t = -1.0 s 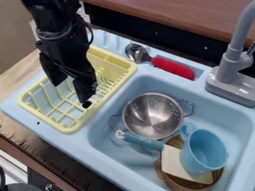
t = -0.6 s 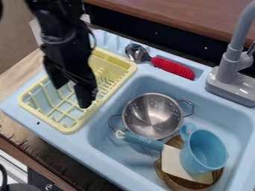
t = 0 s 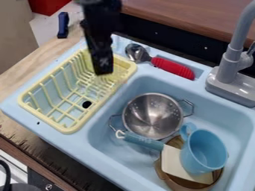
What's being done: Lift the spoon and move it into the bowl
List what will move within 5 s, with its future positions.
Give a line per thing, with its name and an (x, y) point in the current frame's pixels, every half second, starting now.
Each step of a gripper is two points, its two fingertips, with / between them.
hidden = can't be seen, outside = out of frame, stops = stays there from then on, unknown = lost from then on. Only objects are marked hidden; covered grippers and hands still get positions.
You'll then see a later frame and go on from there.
metal spoon with red handle: (160, 63) (160, 63) (160, 63) (160, 63) (160, 63) (160, 63) (160, 63) (160, 63) (159, 63) (150, 59) (153, 76)
black robot gripper: (104, 73)/(98, 52) (124, 70)/(130, 47) (140, 66)/(147, 45) (148, 63)/(158, 43) (146, 67)/(156, 46) (146, 70)/(157, 49) (148, 69)/(159, 52) (151, 66)/(157, 57) (151, 65)/(155, 59) (143, 62)/(146, 56) (145, 80)/(147, 73)

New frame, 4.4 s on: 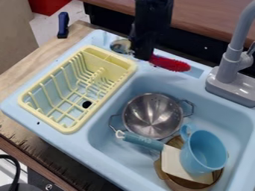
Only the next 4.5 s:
metal spoon with red handle: (150, 56) (152, 72) (154, 88) (157, 101) (159, 103) (159, 106) stops
black robot gripper: (142, 59)/(146, 53) (144, 76)/(147, 69) (146, 93)/(148, 86) (149, 107)/(149, 100) (151, 109)/(151, 102) (149, 115)/(150, 95) (141, 115)/(143, 91) (131, 109)/(135, 84) (135, 97)/(126, 74) (141, 88)/(118, 67)

